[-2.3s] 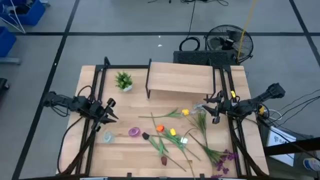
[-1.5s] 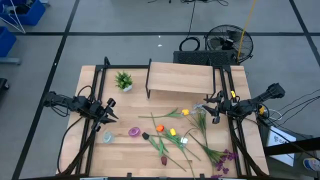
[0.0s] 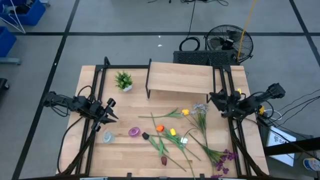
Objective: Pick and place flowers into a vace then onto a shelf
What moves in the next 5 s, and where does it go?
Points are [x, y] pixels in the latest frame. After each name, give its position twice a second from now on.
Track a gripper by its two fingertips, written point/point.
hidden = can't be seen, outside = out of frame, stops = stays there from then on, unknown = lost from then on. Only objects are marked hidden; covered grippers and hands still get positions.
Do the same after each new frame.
robot's left gripper: [118, 120]/[116, 123] [110, 110]/[108, 112] [108, 103]/[105, 104] [106, 96]/[104, 98] [101, 125]/[101, 127] [103, 131]/[104, 134] [102, 135]/[103, 138] [101, 136]/[103, 139] [104, 135]/[105, 137] [103, 134]/[105, 136] [99, 134]/[103, 137]
robot's right gripper: [208, 99]/[208, 95] [215, 94]/[213, 91] [226, 90]/[222, 86] [201, 103]/[199, 96] [173, 117]/[172, 111] stops

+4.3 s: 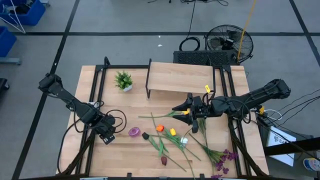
clear glass vase: hidden hidden hidden hidden hidden hidden hidden [126, 119] [150, 86] [158, 80] [158, 79]
robot's left gripper: [103, 134]/[105, 136] [102, 134]/[104, 137] [101, 132]/[105, 136] [101, 132]/[104, 136] [99, 133]/[102, 137] [99, 132]/[103, 135] [100, 134]/[101, 134] [116, 112]/[117, 112] [147, 76]/[148, 77] [152, 74]/[152, 75] [153, 70]/[155, 74]
robot's right gripper: [172, 116]/[172, 109] [172, 116]/[172, 109] [172, 116]/[172, 109] [172, 116]/[172, 109] [172, 116]/[172, 109] [172, 116]/[172, 109] [172, 116]/[172, 109] [172, 116]/[172, 109] [173, 117]/[172, 111] [174, 123]/[174, 117] [174, 123]/[173, 117]

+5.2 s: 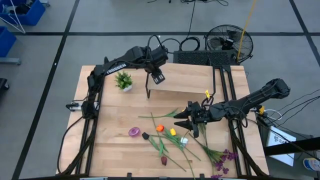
pink glass vase: [134, 132] [134, 132] [134, 132] [134, 132] [134, 132] [137, 132] [142, 132] [143, 131] [144, 132] [145, 133] [153, 128]
black tulip: [162, 150] [162, 150] [162, 150] [162, 150] [162, 150] [162, 151] [163, 152] [164, 153] [165, 154] stops
robot's left gripper: [155, 69]/[157, 73] [150, 60]/[153, 64] [126, 56]/[128, 60] [121, 59]/[123, 63] stops
robot's right gripper: [174, 123]/[173, 117] [174, 122]/[173, 116] [152, 128]/[150, 122] [134, 134]/[133, 128] [134, 131]/[133, 126] [138, 131]/[138, 125] [140, 129]/[139, 123] [143, 128]/[143, 122] [143, 129]/[142, 123] [146, 134]/[145, 131] [146, 132]/[146, 131]

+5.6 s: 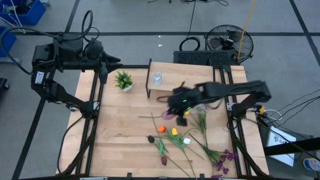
pink glass vase: [169, 116] [191, 78] [195, 80] stops
orange tulip: [178, 141] [178, 141] [178, 141] [178, 141] [178, 141] [178, 141] [178, 141] [178, 141] [178, 141] [178, 142] [176, 134]
robot's left gripper: [121, 61]/[123, 65] [125, 60]/[128, 64] [131, 62]/[133, 67] [130, 62]/[133, 67] [131, 64]/[133, 68] [140, 104]/[141, 110] [156, 128]/[157, 133] [152, 132]/[154, 136] [146, 128]/[148, 131] [144, 127]/[147, 131] [143, 131]/[146, 135]
robot's right gripper: [168, 113]/[168, 113] [193, 72]/[193, 72] [195, 77]/[195, 77] [197, 76]/[199, 75] [196, 73]/[199, 71] [202, 97]/[202, 94] [190, 122]/[189, 120] [178, 136]/[177, 133] [168, 133]/[168, 129] [168, 133]/[168, 129] [167, 132]/[167, 132]

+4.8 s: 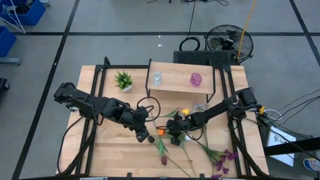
orange tulip: [175, 143] [181, 115] [204, 64] [201, 63] [198, 62] [195, 60] [191, 58] [190, 56] stops
robot's left gripper: [144, 128]/[147, 132] [143, 131]/[146, 135] [145, 124]/[147, 128] [146, 122]/[148, 126] [146, 122]/[148, 126] [146, 122]/[148, 126] [146, 122]/[148, 126] [145, 133]/[148, 137] [148, 148]/[152, 149] [152, 139]/[156, 139] [154, 131]/[158, 132]
robot's right gripper: [168, 133]/[168, 133] [169, 110]/[169, 110] [205, 57]/[205, 57] [199, 46]/[199, 46] [196, 49]/[197, 49] [196, 52]/[201, 50] [206, 54]/[212, 51] [199, 81]/[202, 75] [189, 98]/[190, 91] stops

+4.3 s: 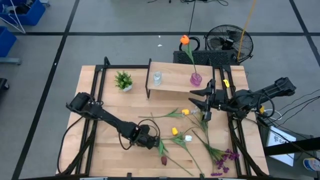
black tulip: [168, 156] [167, 153] [165, 150] [165, 149] [161, 144] [151, 120] [141, 81] [139, 57] [145, 60] [147, 66] [145, 68]
robot's left gripper: [149, 144]/[153, 145] [153, 130]/[157, 130] [154, 128]/[158, 130] [155, 130]/[159, 131] [155, 128]/[155, 128] [156, 113]/[156, 113] [141, 71]/[141, 71] [132, 49]/[132, 49] [140, 50]/[140, 50] [143, 54]/[145, 56] [138, 53]/[143, 57]

